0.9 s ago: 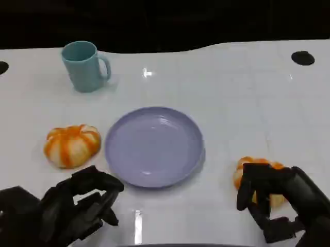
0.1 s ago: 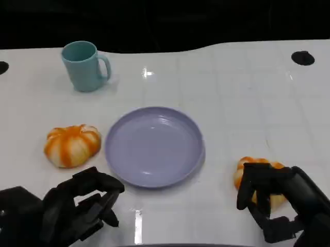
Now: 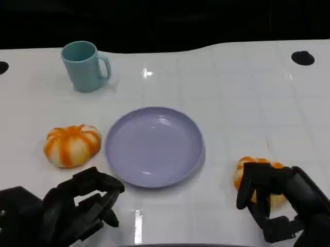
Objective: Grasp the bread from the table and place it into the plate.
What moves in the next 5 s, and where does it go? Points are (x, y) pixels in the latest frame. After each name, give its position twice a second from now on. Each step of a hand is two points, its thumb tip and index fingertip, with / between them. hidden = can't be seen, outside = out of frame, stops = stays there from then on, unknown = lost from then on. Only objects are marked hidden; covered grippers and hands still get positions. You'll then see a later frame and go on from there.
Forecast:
orange striped bread: (262, 182) (262, 182) (262, 182) (262, 182) (259, 178) (257, 171) (241, 158) (204, 145) (177, 139) (162, 139) (166, 148)
left robot hand: (117, 191)/(124, 190) (117, 192)/(124, 190) (119, 192)/(126, 191) (121, 195)/(128, 193) (122, 198)/(129, 197) (123, 202)/(130, 200) (125, 202)/(133, 201) stops
right robot hand: (249, 202)/(239, 207) (247, 202)/(228, 171) (268, 213)/(235, 153) (267, 218)/(234, 166) (257, 208)/(232, 164) (247, 193)/(230, 163) (231, 180)/(216, 154) (198, 170)/(180, 144) (169, 163)/(153, 138) (158, 162)/(134, 129) (161, 173)/(138, 131)

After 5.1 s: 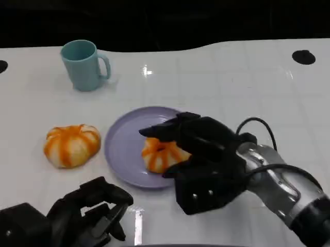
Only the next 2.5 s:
left robot hand: (125, 204)/(133, 202) (126, 202)/(134, 200) (127, 199)/(135, 198) (126, 197)/(134, 195) (119, 193)/(127, 191) (117, 192)/(124, 191)
right robot hand: (162, 175)/(139, 132) (192, 191)/(166, 142) (226, 203)/(205, 172) (249, 204)/(236, 207) (250, 206)/(238, 209) (252, 204)/(240, 208)

